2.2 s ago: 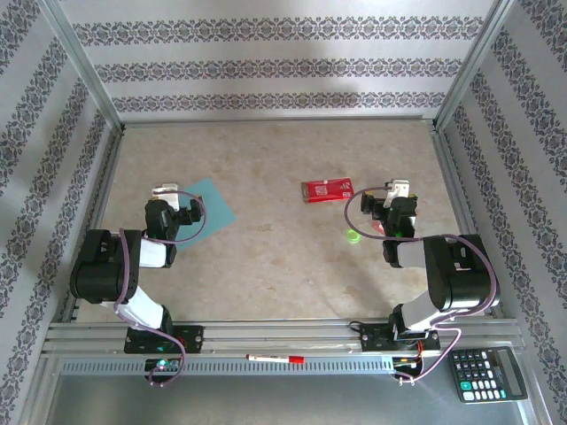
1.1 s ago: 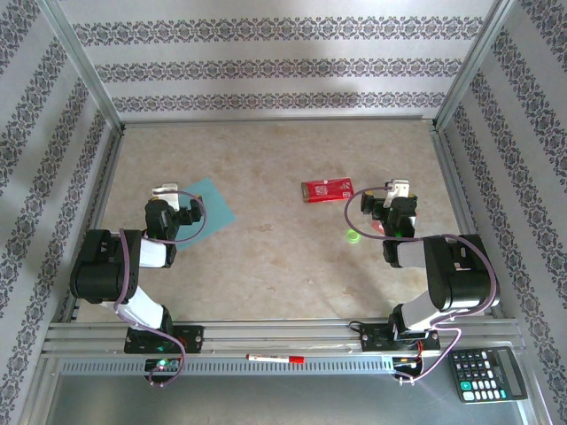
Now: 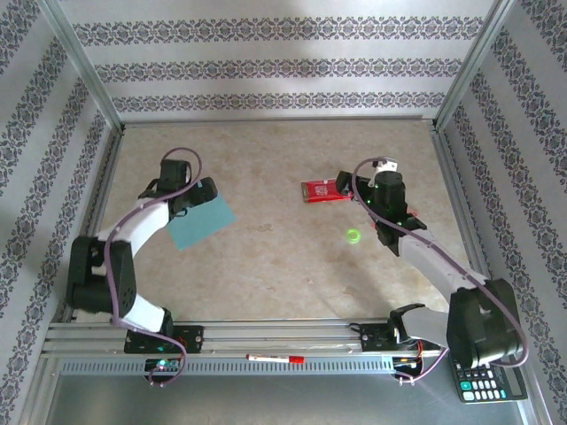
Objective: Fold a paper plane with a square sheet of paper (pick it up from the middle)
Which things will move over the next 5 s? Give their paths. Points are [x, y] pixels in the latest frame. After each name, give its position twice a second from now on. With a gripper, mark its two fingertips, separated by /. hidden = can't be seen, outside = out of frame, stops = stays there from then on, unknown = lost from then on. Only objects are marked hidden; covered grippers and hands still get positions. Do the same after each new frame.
light blue square paper: [195, 213] [196, 213] [197, 211] [214, 212] [257, 220] [259, 220] [259, 220] [259, 220] [272, 218] [293, 213] [295, 222]
robot's left gripper: [181, 199]/[209, 189] [181, 216]/[209, 208] [181, 216]/[209, 206] [197, 214]/[225, 206] [239, 216]/[268, 219] [247, 217]/[276, 216] [244, 220]/[273, 220] [246, 221]/[274, 220] [248, 221]/[272, 221] [280, 220]/[289, 219] [292, 223]/[296, 220]
robot's right gripper: [345, 173]/[373, 180] [338, 180]/[365, 188] [334, 182]/[361, 190] [334, 183]/[360, 191] [342, 181]/[368, 190] [344, 182]/[370, 192] [346, 182]/[371, 192] [346, 182]/[371, 192] [346, 182]/[371, 192] [345, 183]/[371, 193] [334, 188]/[359, 195]

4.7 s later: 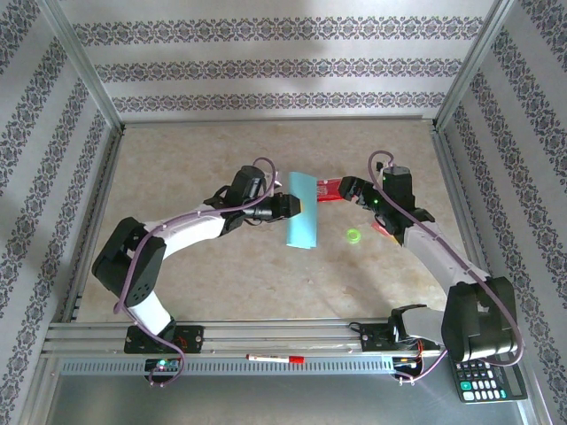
light blue square paper: [301, 211] [290, 229] [284, 239] [283, 240] [283, 240] [282, 240] [282, 240] [278, 242] [268, 245] stops
robot's left gripper: [296, 211]/[302, 209] [286, 231]/[290, 228] [278, 240]/[283, 239] [278, 240]/[281, 239] [278, 240]/[281, 239] [277, 241]/[280, 240] [276, 241]/[280, 240] [274, 242]/[277, 241] [263, 246]/[266, 246] stops
robot's right gripper: [344, 184]/[370, 194] [320, 203]/[342, 208] [296, 235]/[303, 237] [294, 238]/[299, 240] [304, 225]/[309, 227] [321, 221]/[326, 223] [320, 218]/[325, 220] [319, 219]/[324, 221] [309, 225]/[314, 227] stops

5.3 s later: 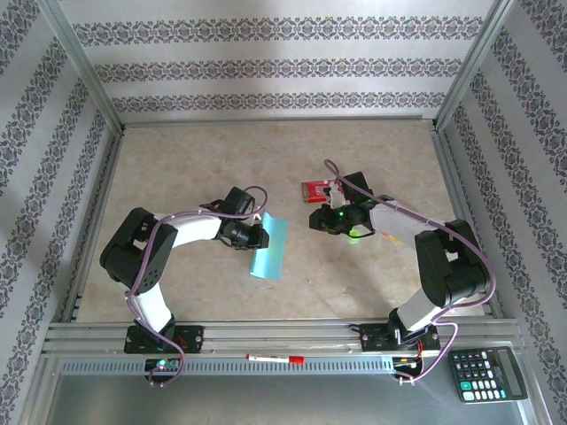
robot's right gripper: [309, 226]/[314, 227] [309, 226]/[314, 227] [309, 226]/[314, 227] [309, 226]/[314, 228] [309, 226]/[314, 228] [309, 226]/[314, 228] [309, 226]/[314, 228] [309, 227]/[314, 229] [309, 228]/[313, 229] [308, 227]/[312, 228] [297, 231]/[301, 233]

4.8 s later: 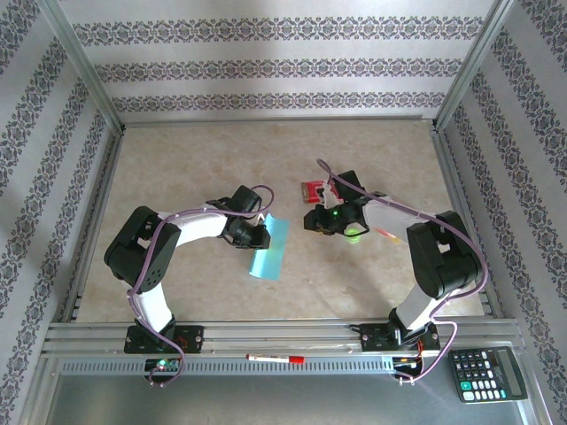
robot's left gripper: [262, 247]/[266, 247] [262, 247]/[266, 247] [262, 247]/[266, 247] [262, 247]/[266, 247] [261, 247]/[266, 247] [261, 247]/[270, 247] [258, 247]/[270, 247] [239, 249]/[256, 250] [256, 244]/[265, 242] [266, 246]/[272, 245] [259, 247]/[265, 246]
robot's right gripper: [304, 228]/[308, 229] [289, 233]/[292, 234] [279, 237]/[280, 237] [276, 246]/[277, 246] stops

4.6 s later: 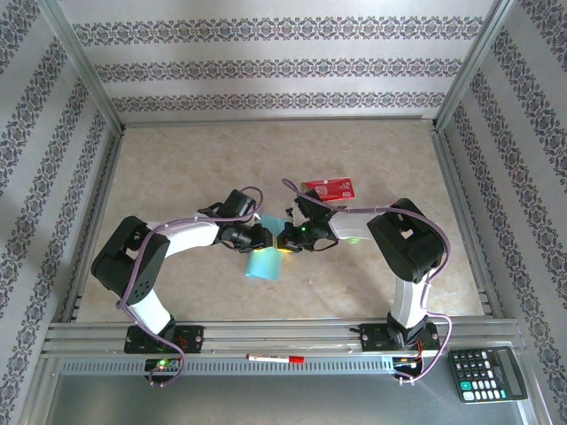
robot's left gripper: [266, 247]/[271, 245] [258, 247]/[264, 246] [254, 243]/[261, 242] [258, 256]/[264, 254] [248, 259]/[254, 258] [257, 264]/[263, 262] [248, 267]/[254, 265] [248, 270]/[253, 268] [255, 248]/[260, 246] [261, 231]/[266, 228] [260, 225]/[265, 221]

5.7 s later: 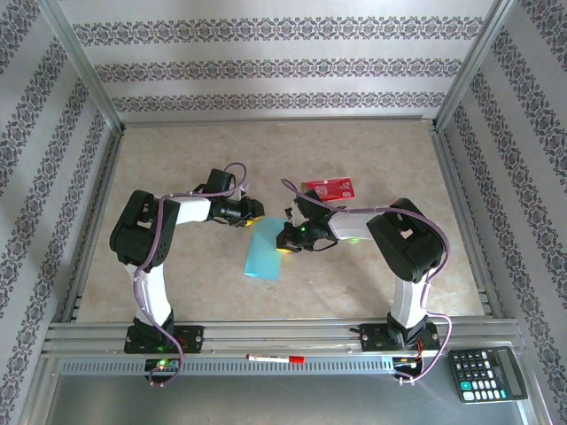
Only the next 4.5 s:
robot's left gripper: [259, 218]/[264, 215] [258, 222]/[264, 218] [251, 234]/[257, 231] [259, 244]/[266, 240] [247, 248]/[255, 244] [251, 259]/[259, 256] [252, 268]/[261, 265] [247, 259]/[255, 256] [255, 254]/[255, 254] [253, 256]/[253, 256]

